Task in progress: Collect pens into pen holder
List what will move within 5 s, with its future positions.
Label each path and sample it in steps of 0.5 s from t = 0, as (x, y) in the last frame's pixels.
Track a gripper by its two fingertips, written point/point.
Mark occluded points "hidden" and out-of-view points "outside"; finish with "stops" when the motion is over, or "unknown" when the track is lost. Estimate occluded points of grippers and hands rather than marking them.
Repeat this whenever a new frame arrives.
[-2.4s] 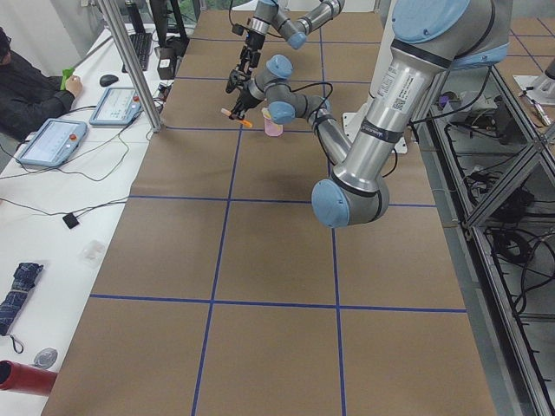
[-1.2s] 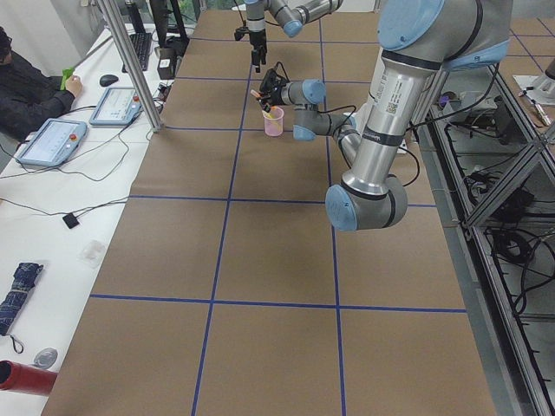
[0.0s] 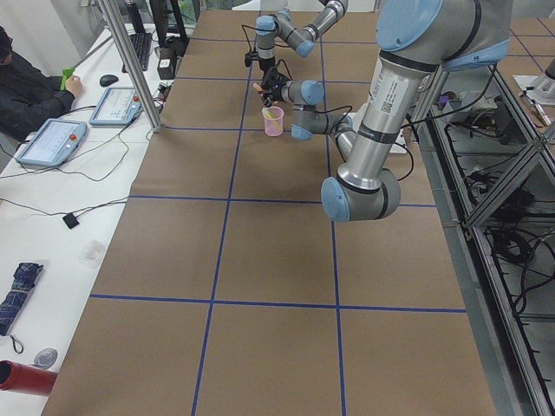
robot's left gripper: (260, 93)/(262, 89) (260, 92)/(262, 89) (260, 95)/(262, 91) (259, 97)/(261, 93) (259, 99)/(261, 96) (259, 100)/(261, 96) (259, 100)/(261, 96) stops
robot's right gripper: (268, 96)/(271, 86) (272, 101)/(274, 91) (272, 102)/(274, 94) (272, 103)/(274, 95) (272, 103)/(273, 96) (272, 103)/(273, 97) (273, 104)/(274, 97) (273, 104)/(274, 98) (273, 103)/(273, 101) (269, 100)/(270, 98) (261, 89)/(262, 88)

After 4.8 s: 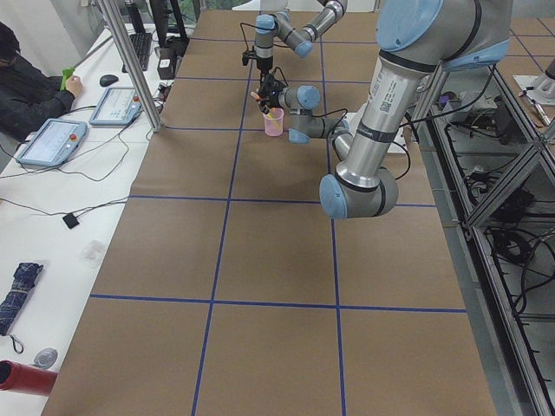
orange highlighter pen: (261, 103) (261, 107) (262, 111) hidden hidden hidden (272, 120) stops
purple highlighter pen: hidden hidden (259, 80) (255, 75) (250, 70) (247, 66) (258, 79) (264, 95) (268, 106) (270, 110) (271, 119)
robot's left gripper: (258, 101)/(259, 98) (257, 106)/(258, 102) (258, 109)/(260, 106) (257, 110)/(262, 101) (254, 109)/(262, 91) (228, 129)/(234, 110) (213, 159)/(219, 139) (211, 173)/(218, 153) (211, 176)/(217, 157) (209, 181)/(216, 161) (209, 182)/(216, 163)
robot's right gripper: (265, 94)/(265, 93) (259, 87)/(260, 85) (255, 84)/(256, 82) (250, 77)/(250, 75) (240, 68)/(240, 66) (241, 65)/(240, 64) (253, 78)/(252, 77) (260, 96)/(258, 95) (264, 105)/(262, 104) (266, 108)/(264, 107) (268, 108)/(263, 105)

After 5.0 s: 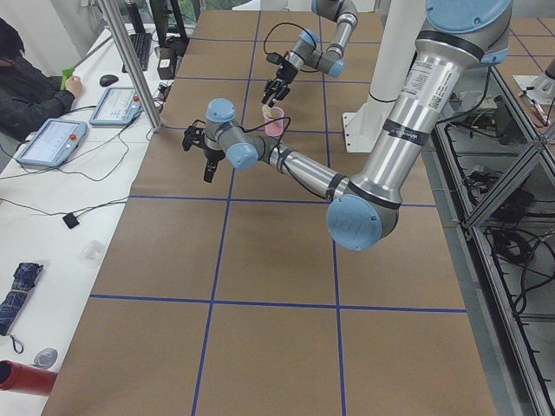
robot's left gripper: (209, 182)/(216, 163) (208, 181)/(214, 162) (197, 191)/(207, 173) (178, 223)/(191, 206) (172, 236)/(186, 219) (179, 252)/(193, 234) (193, 277)/(209, 253) (214, 298)/(227, 270) (219, 297)/(231, 267) (223, 301)/(233, 270) (222, 301)/(231, 270)
robot's right gripper: (268, 107)/(263, 104) (267, 96)/(257, 90) (263, 72)/(257, 65) (260, 56)/(260, 49) (256, 51)/(258, 43) (253, 34)/(254, 26) (254, 17)/(253, 10) (259, 14)/(259, 7) (265, 10)/(266, 3) (268, 7)/(269, 2) (267, 5)/outside

